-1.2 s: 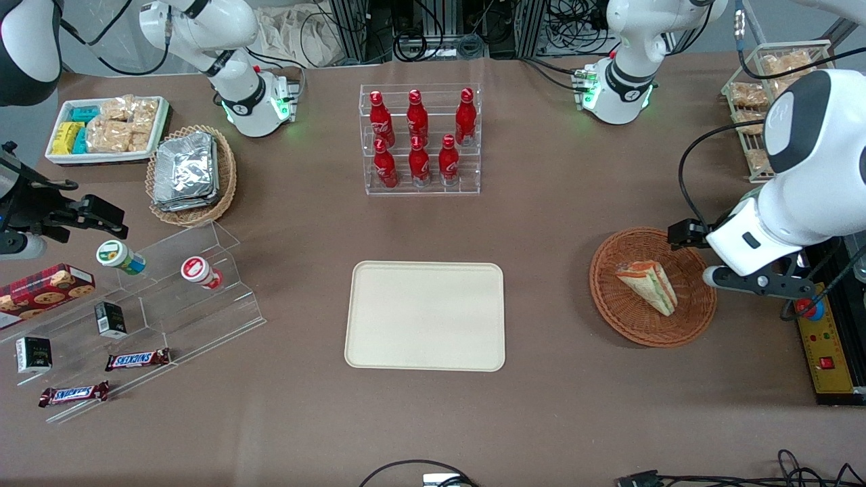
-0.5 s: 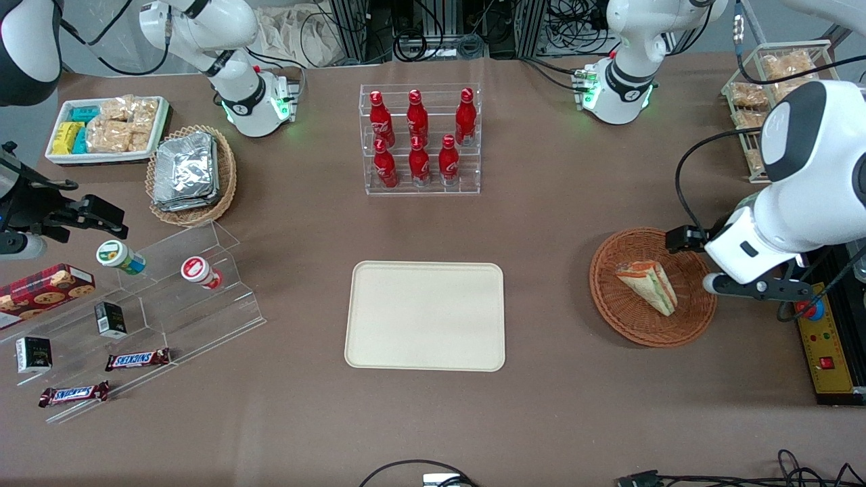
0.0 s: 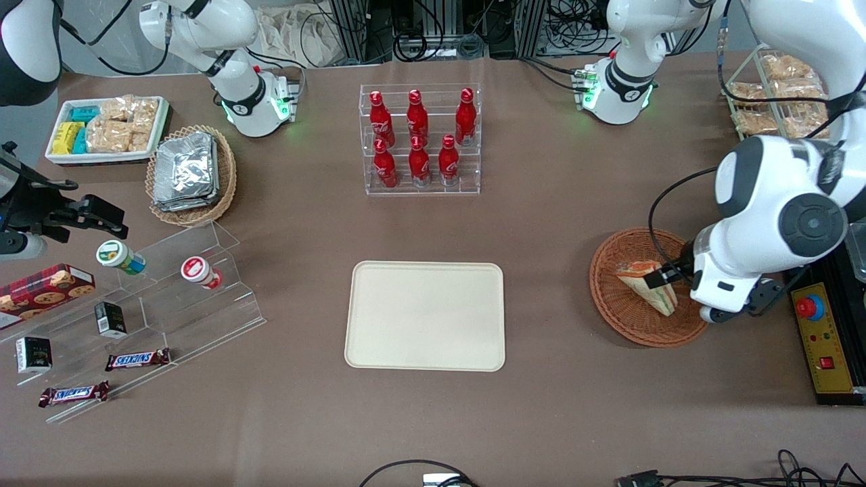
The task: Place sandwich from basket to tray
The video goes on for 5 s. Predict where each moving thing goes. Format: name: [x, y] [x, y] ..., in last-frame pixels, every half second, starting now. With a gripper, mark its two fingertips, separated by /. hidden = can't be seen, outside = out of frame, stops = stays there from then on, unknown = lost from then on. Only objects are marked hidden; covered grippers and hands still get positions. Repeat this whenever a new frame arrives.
wrapped triangular sandwich: [649, 285] [649, 285] [649, 285] [649, 285] [653, 285] [640, 281] [581, 269] [532, 258] hidden hidden [480, 308]
gripper: [653, 279]/[692, 260] [643, 292]/[671, 266] [638, 288]/[665, 263] [637, 286]/[663, 262] [642, 293]/[658, 276] [672, 282]/[678, 276] [616, 246]/[624, 242] [511, 240]/[520, 239] [470, 259]/[478, 259] [478, 293]/[485, 293] [470, 299]/[493, 300]

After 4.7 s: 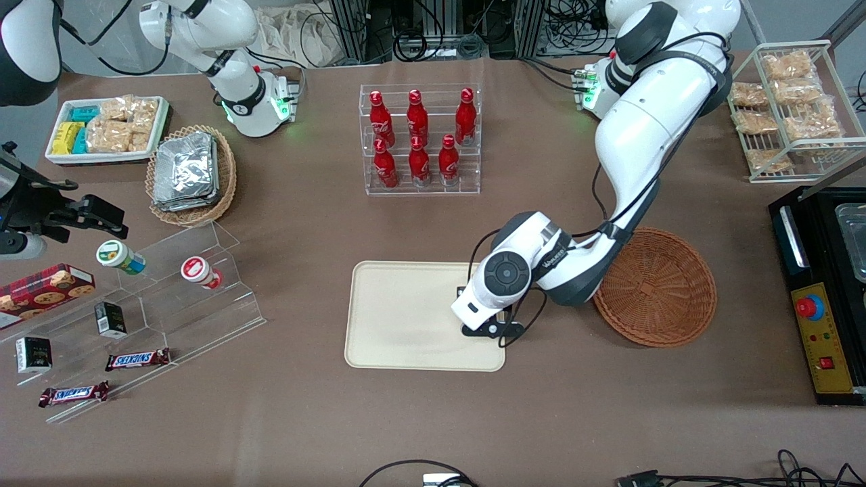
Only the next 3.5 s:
gripper: [480, 299]/[487, 299] [473, 293]/[505, 293] [528, 263]/[571, 258] [592, 233]/[639, 222] [644, 232]/[693, 221] [662, 222]/[711, 211] [693, 197]/[744, 191] unknown

